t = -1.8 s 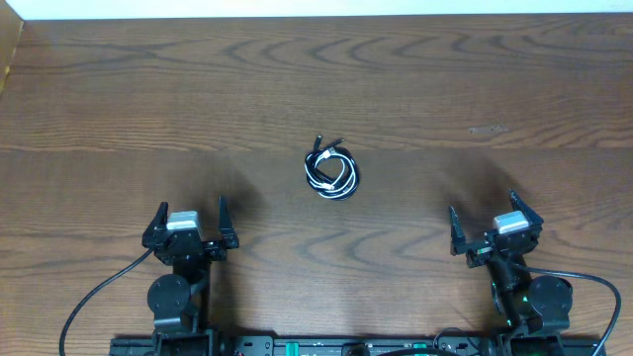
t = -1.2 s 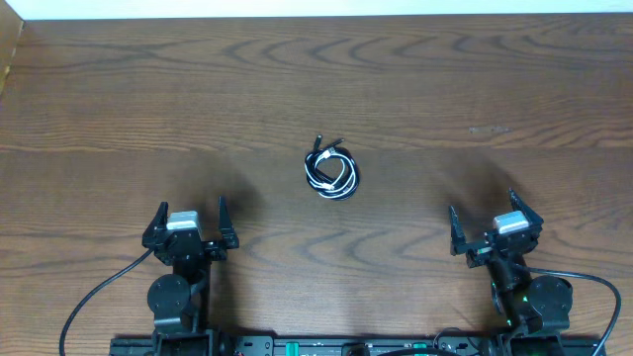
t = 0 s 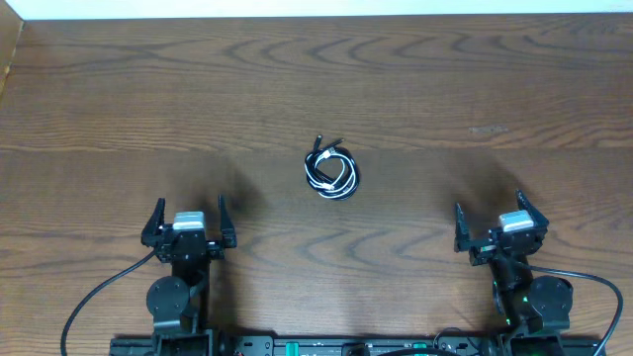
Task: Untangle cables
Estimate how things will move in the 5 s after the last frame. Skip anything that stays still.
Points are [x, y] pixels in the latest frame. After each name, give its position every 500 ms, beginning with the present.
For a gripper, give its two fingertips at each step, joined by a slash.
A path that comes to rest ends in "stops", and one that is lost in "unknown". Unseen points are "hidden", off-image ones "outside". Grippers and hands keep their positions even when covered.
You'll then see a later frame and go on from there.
white cable: [332, 175] [332, 175] [332, 175] [332, 175] [332, 175] [332, 175] [334, 175] [337, 177] [344, 149] [343, 132] [341, 130]
long black cable: [332, 172] [332, 172] [332, 172] [332, 172] [332, 172] [332, 172] [334, 172] [337, 173] [346, 144] [345, 124] [343, 121]
thin black cable: [331, 171] [331, 171] [331, 171] [331, 171] [331, 171] [331, 171] [334, 172] [337, 173] [347, 144] [345, 125] [343, 122]
robot's left gripper: [165, 199]/[220, 198] [160, 162]/[219, 169] [210, 123]/[260, 142] [283, 137]/[325, 154] [275, 148]/[309, 141] [297, 181]/[321, 174] [308, 179]/[326, 173] [316, 176]/[319, 175] [321, 148]/[323, 147] [317, 124]/[320, 123] [316, 123]/[318, 123]
robot's right gripper: [457, 204]/[513, 192] [464, 179]/[524, 162] [434, 142]/[479, 121] [408, 135]/[439, 122] [408, 137]/[433, 143] [414, 137]/[439, 146] [416, 138]/[441, 147] [416, 138]/[442, 148] [402, 137]/[427, 145] [365, 119]/[393, 124] [343, 119]/[367, 123]

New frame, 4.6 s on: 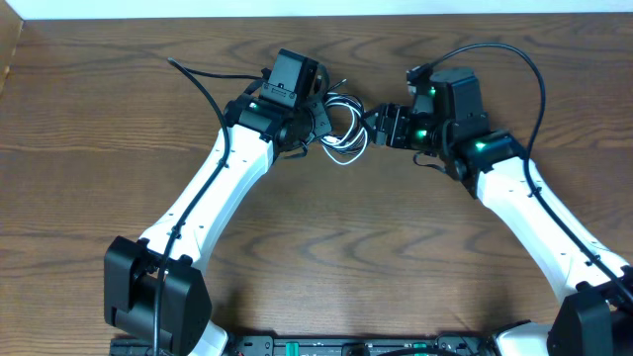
white cable: [342, 130] [340, 130] [335, 129] [344, 121] [378, 106] [372, 107] [339, 133] [352, 152] [356, 158] [359, 161] [364, 165]
long black cable: [344, 121] [342, 121] [334, 119] [351, 121] [385, 128] [392, 189] [378, 194] stops
thin black cable: [344, 122] [342, 122] [335, 121] [358, 128] [402, 144] [419, 170] [411, 185] stops
robot's left gripper: [317, 124]/[319, 123] [317, 123]/[319, 122] [323, 106]/[325, 105] [309, 78]/[310, 77] [315, 22]/[316, 22] [272, 5]/[273, 4] [252, 80]/[258, 77] [274, 108]/[316, 99] [340, 109]/[374, 112] [374, 143]/[400, 145] [390, 147]/[408, 145]
robot's right gripper: [360, 118]/[387, 122] [344, 125]/[366, 130] [343, 129]/[362, 135] [361, 145]/[379, 151] [408, 154]/[433, 165] [417, 161]/[445, 170] [392, 136]/[419, 137] [428, 124]/[457, 133] [448, 125]/[477, 135] [470, 133]/[502, 146] [472, 137]/[506, 149]

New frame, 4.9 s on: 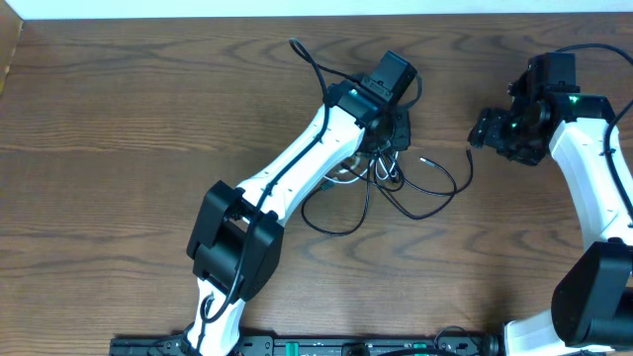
white cable: [364, 165] [366, 166] [370, 166] [378, 167] [376, 155] [362, 133] [356, 125] [352, 122] [350, 145] [348, 168] [314, 188]
long black cable: [377, 194] [377, 194] [377, 194] [381, 194] [377, 170] [367, 132] [364, 123] [357, 114] [334, 107] [311, 99] [268, 93]
thin black cable: [410, 182] [410, 182] [411, 182] [415, 184] [400, 165] [371, 133] [363, 127] [355, 125] [343, 142] [331, 159] [289, 176]
robot's left gripper: [387, 143]/[405, 142] [393, 155]/[406, 154] [386, 154]/[399, 152] [383, 159]/[396, 157] [377, 147]/[379, 147] [371, 84]/[372, 85] [365, 83]/[366, 83] [366, 83]/[367, 83] [303, 21]/[304, 21] outside outside
robot's right gripper: [472, 137]/[505, 149] [472, 140]/[507, 152] [472, 141]/[507, 153] [472, 141]/[508, 153] [473, 141]/[504, 152] [412, 94]/[437, 95] [379, 96]/[406, 94] [380, 113]/[401, 119] [395, 133]/[417, 141] [423, 142]/[449, 152] [428, 164]/[460, 173]

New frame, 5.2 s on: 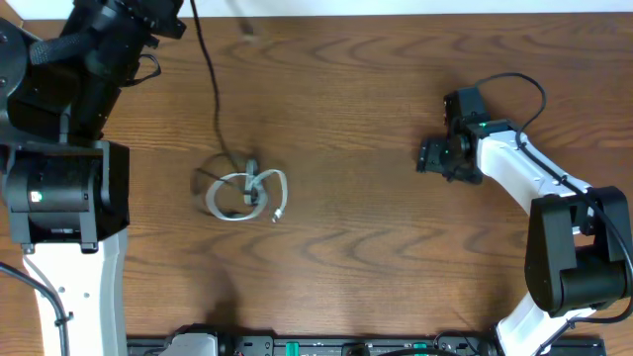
white cable: [248, 193] [242, 181] [265, 175] [263, 169] [261, 163] [259, 156] [271, 164] [325, 168] [390, 170] [391, 166] [407, 168]
long black cable: [220, 93] [228, 93] [235, 100] [237, 99] [239, 97] [241, 96] [273, 98] [327, 118] [380, 136] [392, 127] [403, 121]
thin black cable: [226, 183] [222, 179] [251, 183] [250, 178] [249, 173] [248, 168] [269, 175] [325, 182] [381, 185] [381, 182] [396, 179]
robot's left gripper: outside outside outside outside outside outside outside [262, 39]/[295, 26] [293, 90]/[329, 95] [347, 112]/[373, 138] [370, 114]/[393, 142]
robot's right gripper: [418, 163]/[453, 170] [325, 140]/[348, 125] [279, 174]/[298, 153] [272, 156]/[284, 143] [268, 156]/[282, 141] [256, 137]/[270, 116] [267, 127]/[267, 127] [351, 102]/[351, 102] [387, 115]/[387, 115] [396, 94]/[396, 94] [422, 80]/[422, 80]

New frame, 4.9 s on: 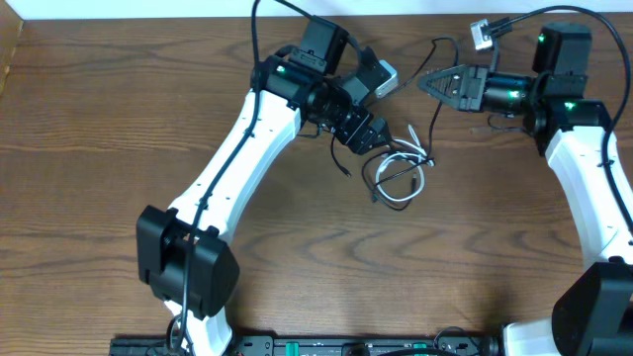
white cable: [405, 167] [418, 173] [430, 176] [415, 149] [399, 123] [384, 96] [338, 77] [300, 63] [270, 70] [255, 103] [314, 133]
long black cable: [401, 121] [411, 125] [423, 123] [425, 107] [426, 92] [427, 76] [418, 79] [411, 91] [450, 136] [467, 119] [559, 47]
thin black cable: [394, 178] [407, 182] [416, 186] [401, 162] [385, 138] [370, 114] [331, 78] [303, 45] [262, 61] [256, 80] [321, 130]
robot's left gripper: [366, 112]/[390, 140] [405, 126]/[421, 154] [431, 145]/[440, 174] [437, 154]/[443, 174] [431, 150]/[431, 151] [360, 86]/[362, 87] [293, 34]/[295, 35] outside outside [251, 23]/[254, 23] [293, 55]/[295, 55]
robot's right gripper: [419, 81]/[419, 81] [428, 81]/[428, 81] [449, 77]/[449, 77] [455, 74]/[455, 74] [459, 61]/[459, 61] [483, 53]/[483, 53] [494, 109]/[494, 109] [508, 139]/[508, 139] [533, 174]/[533, 174] [522, 122]/[522, 122] outside

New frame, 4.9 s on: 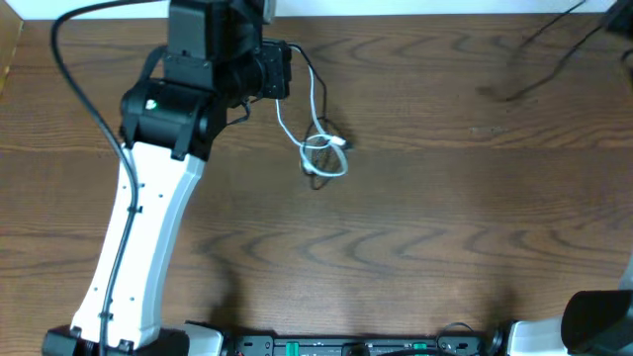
white cable: [314, 133] [317, 133] [318, 133] [312, 131] [306, 130] [318, 111] [356, 117] [350, 116] [348, 109] [334, 121] [330, 130]
long black cable: [559, 47] hidden hidden hidden [599, 102] stops
thin black cable: [320, 130] [324, 130] [325, 130] [318, 126] [311, 123] [318, 113] [370, 114] [362, 112] [351, 98] [328, 111] [325, 119]
robot's left gripper: [288, 52]/[290, 52] [299, 59]/[301, 59] [299, 59]/[301, 59] [299, 59]/[301, 59] [299, 59]/[301, 60] [328, 38]/[330, 39] [352, 41]/[354, 42] [352, 42]/[354, 42] [351, 49]/[353, 49] stops
robot's right gripper: outside outside outside [616, 91]/outside [617, 34]/outside [561, 35]/[600, 54] [431, 41]/[452, 36] [369, 93]/[390, 74] [366, 63]/[379, 51] [330, 55]/[339, 48] [324, 52]/[343, 39]

